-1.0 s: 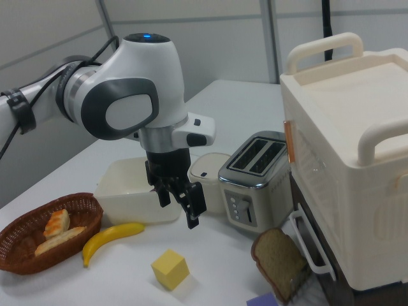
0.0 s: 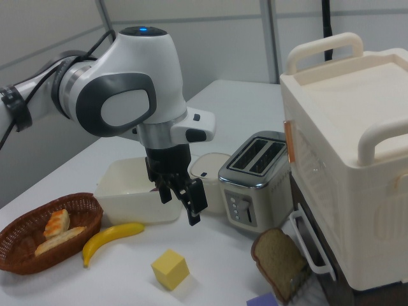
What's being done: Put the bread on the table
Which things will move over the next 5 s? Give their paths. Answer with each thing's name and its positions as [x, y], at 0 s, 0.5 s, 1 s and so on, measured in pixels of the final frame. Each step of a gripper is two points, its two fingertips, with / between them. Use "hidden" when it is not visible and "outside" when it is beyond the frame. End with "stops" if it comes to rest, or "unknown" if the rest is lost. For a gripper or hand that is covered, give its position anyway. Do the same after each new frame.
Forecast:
short toasted bread piece: [57, 225] [57, 225] [57, 225] [57, 225] [57, 225] [57, 225] [57, 225] [57, 225] [57, 225] [58, 225] [61, 218]
gripper: [194, 221]/[169, 202] [195, 221]/[170, 201] [196, 222]/[171, 201] [197, 222]/[171, 202] [197, 222]/[171, 202] [197, 223]/[171, 202] [185, 220]/[159, 203] [125, 208]/[102, 196] [60, 209]/[40, 201] [45, 239]/[32, 232] [54, 239]/[48, 233]

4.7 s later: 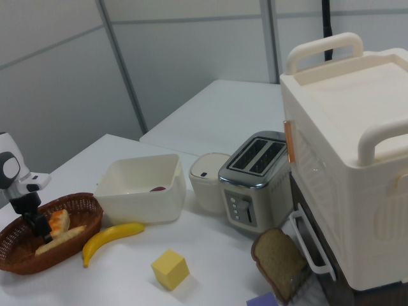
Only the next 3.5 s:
short toasted bread piece: [58, 225] [63, 213] [69, 202] [110, 225] [148, 246] [147, 242] [145, 238] [145, 235]
gripper: [50, 243]/[39, 235] [55, 236]/[52, 233] [64, 207]/[63, 206] [106, 222]/[104, 221] [146, 239]/[134, 234] [177, 222]/[157, 207] [188, 216]/[164, 196] [189, 217]/[165, 197]

